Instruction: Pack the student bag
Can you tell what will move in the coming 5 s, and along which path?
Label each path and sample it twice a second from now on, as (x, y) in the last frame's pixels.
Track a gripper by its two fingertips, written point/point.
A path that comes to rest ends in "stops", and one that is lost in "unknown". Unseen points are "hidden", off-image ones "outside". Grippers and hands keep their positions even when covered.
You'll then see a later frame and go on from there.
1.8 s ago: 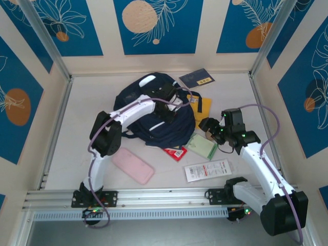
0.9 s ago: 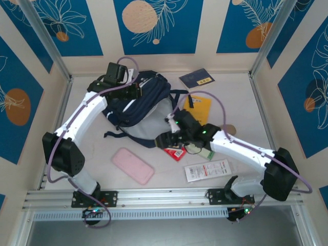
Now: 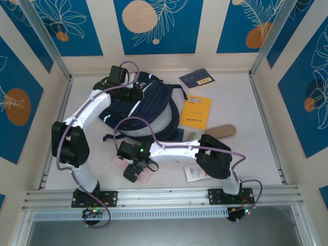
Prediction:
pink pencil case: (132, 166) (132, 166) (132, 163) (146, 145) (151, 132) (153, 128) (155, 125) (156, 121) (157, 117) (162, 115) (181, 118)
robot's left gripper: (142, 97)/(142, 97) (143, 98)/(143, 98) (145, 101)/(145, 100) (132, 98)/(144, 94) (129, 119)/(142, 114) (147, 121)/(151, 118) (148, 117)/(150, 115) (145, 111)/(147, 109) (144, 109)/(145, 105) (145, 110)/(147, 103) (135, 105)/(148, 100)
robot's right gripper: (132, 176)/(142, 159) (135, 176)/(145, 160) (137, 175)/(147, 161) (150, 160)/(161, 146) (155, 148)/(168, 136) (154, 144)/(167, 133) (160, 142)/(175, 131) (176, 123)/(183, 129) (170, 120)/(171, 128) (173, 121)/(173, 124) (192, 123)/(193, 125)

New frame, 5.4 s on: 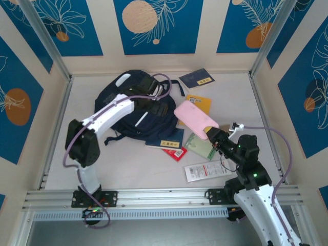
navy backpack: (137, 106) (137, 106) (135, 105) (133, 108) (131, 109) (133, 109) (132, 108) (119, 108) (116, 111) (115, 116) (113, 116)
pink pencil case: (196, 120) (200, 122) (199, 122) (181, 126) (160, 122) (137, 111) hidden hidden hidden hidden hidden
robot's left gripper: (145, 104)/(162, 110) (148, 108)/(162, 116) (154, 111)/(154, 111) (139, 95)/(139, 95) (132, 94)/(132, 94) (129, 92)/(129, 92) (125, 91)/(125, 91) (109, 89)/(109, 89) (118, 98)/(119, 97) (125, 108)/(135, 104) (142, 128)/(153, 129)
robot's right gripper: (206, 129)/(207, 132) (209, 130)/(211, 133) (208, 131)/(210, 134) (197, 132)/(199, 135) (172, 123)/(174, 125) (143, 111)/(146, 113) (120, 110)/(129, 115) (123, 107)/(139, 108) (166, 119)/(180, 120) (193, 154)/(206, 158) (191, 166)/(204, 172)

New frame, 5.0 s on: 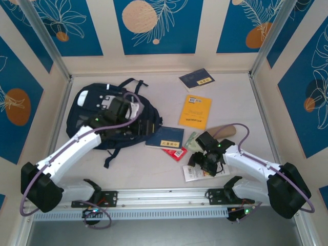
white printed packet: (206, 171) (185, 165) (185, 165) (186, 164) (187, 164) (186, 163) (185, 161) (185, 158) (187, 157) (188, 155) (190, 153)
red packet: (172, 150) (172, 150) (172, 150) (172, 150) (173, 149) (173, 149) (172, 147) (172, 145) (173, 144) (173, 143) (173, 141)
robot's left gripper: (141, 128)/(152, 129) (150, 151)/(159, 154) (163, 160)/(167, 161) (165, 161)/(168, 162) (166, 161)/(168, 162) (167, 161)/(168, 162) (167, 161)/(168, 161) (161, 160)/(168, 162) (137, 116)/(151, 117) (127, 110)/(142, 112) (134, 114)/(139, 114)
robot's right gripper: (192, 166)/(205, 172) (173, 158)/(184, 165) (196, 151)/(208, 159) (201, 159)/(213, 168) (199, 161)/(213, 169) (194, 161)/(204, 168) (191, 154)/(195, 158) (193, 153)/(194, 154) (197, 152)/(197, 153) stops

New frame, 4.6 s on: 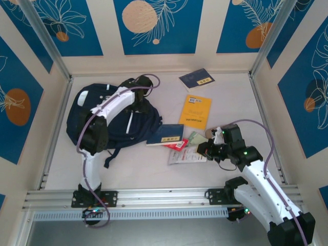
navy backpack: (113, 116) (113, 116) (115, 115) (121, 116) (127, 116) (130, 116) (130, 115) (129, 114) (121, 113) (119, 116) (117, 117)
white printed packet: (188, 155) (191, 153) (200, 145) (185, 133) (157, 122) (139, 115) hidden hidden hidden hidden hidden
robot's left gripper: (127, 111)/(142, 112) (137, 114)/(137, 114) (132, 106)/(132, 106) (127, 101)/(127, 101) (125, 101)/(125, 101) (127, 100)/(127, 100) (128, 97)/(128, 97) (123, 93)/(123, 93) (118, 94)/(118, 94) (126, 104)/(133, 102) (144, 122)/(151, 122)
robot's right gripper: (196, 150)/(196, 150) (198, 149)/(199, 150) (210, 143)/(211, 143) (196, 130)/(197, 131) (164, 118)/(164, 118) (136, 104)/(136, 104) (117, 104)/(127, 109) (127, 103)/(142, 106) (154, 107)/(167, 110) (190, 134)/(197, 138) (192, 137)/(195, 140)

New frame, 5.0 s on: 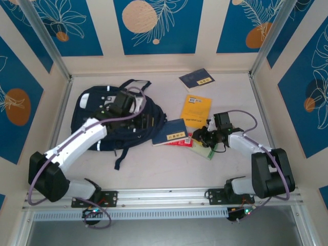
red packet: (178, 139) (178, 139) (177, 138) (180, 137) (181, 138) (183, 140) (182, 140) (178, 136) (169, 125) (159, 119) (154, 116)
robot's left gripper: (143, 121)/(151, 122) (154, 141)/(159, 141) (156, 147)/(159, 148) (152, 143)/(160, 145) (166, 140)/(176, 149) (176, 137)/(183, 151) (184, 142)/(184, 144) (183, 137)/(183, 138) (170, 124)/(171, 124) (158, 117)/(158, 117) (155, 115)/(156, 115)
robot's right gripper: (192, 138)/(195, 140) (191, 139)/(194, 142) (190, 140)/(190, 140) (194, 137)/(194, 137) (197, 142)/(197, 142) (195, 141)/(195, 141) (196, 141)/(196, 141) (201, 128)/(204, 138) (193, 129)/(198, 136) (179, 131)/(183, 138) (171, 124)/(172, 128)

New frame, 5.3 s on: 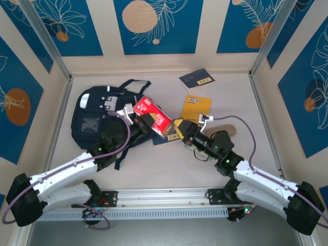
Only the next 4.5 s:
navy backpack: (117, 117) (117, 117) (117, 117) (117, 117) (117, 117) (117, 117) (120, 118) (126, 121) (132, 124) (139, 127)
red packet: (153, 117) (153, 118) (168, 122) (183, 127) (197, 131) (197, 133) (191, 128) hidden hidden hidden
robot's left gripper: (155, 116)/(155, 115) (155, 118)/(156, 117) (153, 121)/(157, 116) (131, 110)/(145, 107) (134, 105)/(143, 108) (137, 112)/(141, 113) (138, 109)/(138, 109) (129, 104)/(129, 104) (131, 110)/(131, 110) (133, 108)/(133, 108)
robot's right gripper: (175, 121)/(175, 126) (165, 121)/(166, 125) (166, 123)/(166, 123) (198, 126)/(199, 126) (203, 133)/(203, 134) (203, 136)/(203, 136) (199, 129)/(199, 130) (182, 126)/(183, 126) (164, 132)/(165, 132) (135, 123)/(136, 123)

